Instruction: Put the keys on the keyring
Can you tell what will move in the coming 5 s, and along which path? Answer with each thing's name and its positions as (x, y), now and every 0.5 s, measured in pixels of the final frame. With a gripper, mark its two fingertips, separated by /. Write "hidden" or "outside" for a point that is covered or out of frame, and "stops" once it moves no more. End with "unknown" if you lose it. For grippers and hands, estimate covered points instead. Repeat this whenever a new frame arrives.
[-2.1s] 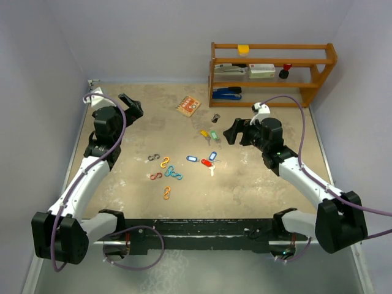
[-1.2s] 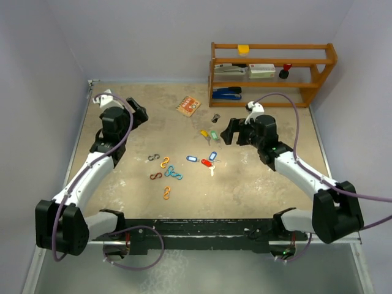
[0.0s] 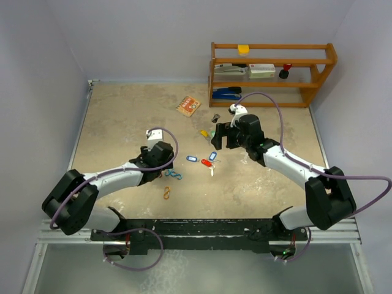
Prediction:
robot's left gripper: (153, 161)/(168, 159) (155, 161)/(168, 160) (158, 161)/(169, 161) (161, 160)/(168, 160) (162, 161)/(168, 160) (163, 161)/(169, 161) (166, 161)/(167, 161) (169, 155)/(170, 155) (172, 144)/(174, 144) stops
robot's right gripper: (212, 141)/(229, 137) (213, 141)/(231, 137) (213, 141)/(231, 137) (213, 141)/(231, 137) (213, 141)/(231, 137) (213, 141)/(231, 137) (213, 141)/(231, 137) (204, 148)/(221, 141) (198, 152)/(209, 147) (196, 156)/(201, 153) (197, 158)/(201, 156)

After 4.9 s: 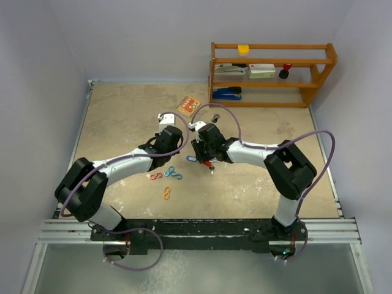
robot's left gripper: (171, 145)/(172, 145) (170, 144)/(172, 144) (174, 146)/(176, 146) (184, 146)/(185, 146) (188, 146)/(189, 146) (191, 147)/(192, 147) (191, 149)/(192, 149) (191, 148)/(192, 148) (191, 146)/(192, 146) (190, 145)/(191, 145) (185, 143)/(195, 144)
robot's right gripper: (197, 158)/(201, 156) (198, 159)/(199, 158) (197, 154)/(197, 154) (196, 151)/(196, 151) (194, 152)/(194, 152) stops

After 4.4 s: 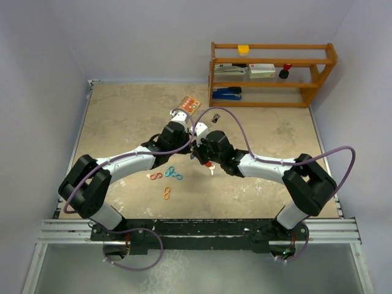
key with blue tag: (192, 156) (194, 155) (196, 154) (212, 145) (236, 132) (241, 135) (241, 134) hidden hidden hidden hidden
orange S-shaped carabiner: (192, 149) hidden hidden hidden hidden hidden (247, 135) hidden hidden hidden hidden
robot's left gripper: (191, 145)/(192, 145) (186, 144)/(194, 144) (177, 139)/(191, 139) (160, 135)/(179, 131) (159, 136)/(178, 133) (160, 138)/(179, 135) (160, 138)/(179, 135) (160, 139)/(179, 136) (161, 141)/(180, 138) (160, 143)/(179, 140) (157, 142)/(176, 138)
robot's right gripper: (192, 153)/(192, 153) (193, 153)/(193, 153) (194, 152)/(194, 152) (208, 130)/(208, 130) (240, 129)/(240, 129) (247, 130)/(247, 130) (243, 124)/(244, 124) (237, 120)/(248, 120) (212, 136)/(224, 133) (214, 139)/(222, 137) (214, 138)/(218, 137)

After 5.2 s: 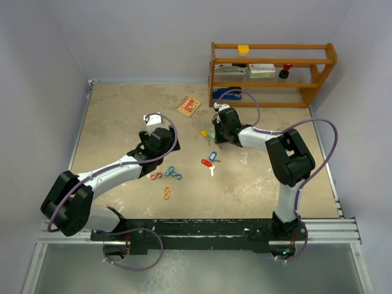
robot's left gripper: (156, 142)/(175, 139) (154, 146)/(173, 142) (156, 159)/(175, 158) (156, 165)/(175, 165) (155, 168)/(174, 168) (157, 172)/(177, 172) (154, 180)/(173, 179) (155, 177)/(175, 176) (155, 171)/(175, 169) (156, 168)/(176, 167) (150, 164)/(166, 162)
robot's right gripper: (215, 138)/(217, 138) (219, 134)/(219, 134) (221, 128)/(221, 128) stops

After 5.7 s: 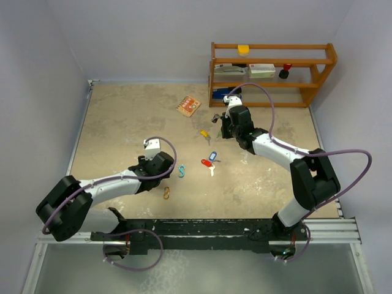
key with green tag: (219, 134) (219, 134) (219, 134) (220, 134) (219, 134) (212, 138) (204, 143) (198, 146) stops
robot's left gripper: (150, 171)/(163, 169) (151, 172)/(163, 170) (155, 171)/(163, 170) (157, 171)/(161, 171) (158, 171)/(159, 171) (166, 154)/(168, 154) (184, 143)/(185, 143) (190, 142)/(191, 142) (192, 142)/(193, 142) stops
robot's right gripper: (222, 129)/(222, 129) (222, 129)/(222, 129) (222, 129)/(222, 129) (222, 129)/(222, 129) (222, 129)/(222, 129) (216, 132)/(216, 132) (202, 138)/(202, 138) (196, 141)/(196, 141) stops

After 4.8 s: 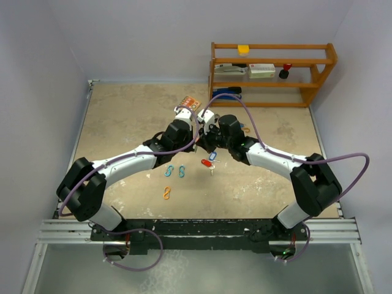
key with green tag: (196, 146) (196, 146) (197, 146) (198, 146) (198, 146) (199, 145) (201, 144) (214, 138) (229, 133) (234, 137) (237, 143)
red S-shaped carabiner: (196, 141) (196, 141) (196, 142) (196, 143) (195, 144) hidden hidden hidden hidden hidden (243, 143)
robot's left gripper: (193, 142)/(194, 142) (193, 144)/(194, 144) (193, 145)/(194, 145) (192, 146)/(193, 147) (193, 147)/(194, 147) (188, 147)/(199, 150) (168, 140)/(186, 141) (159, 141)/(177, 139) (158, 140)/(176, 139) (157, 142)/(175, 140) (156, 143)/(174, 141)
robot's right gripper: (196, 143)/(196, 143) (196, 142)/(196, 142) (197, 141)/(197, 141) (197, 141)/(197, 141) (197, 141)/(197, 141) (198, 140)/(198, 140) (200, 139)/(200, 139) (216, 132)/(216, 132) (233, 128)/(233, 128) (237, 133)/(237, 133) (239, 136)/(251, 137)

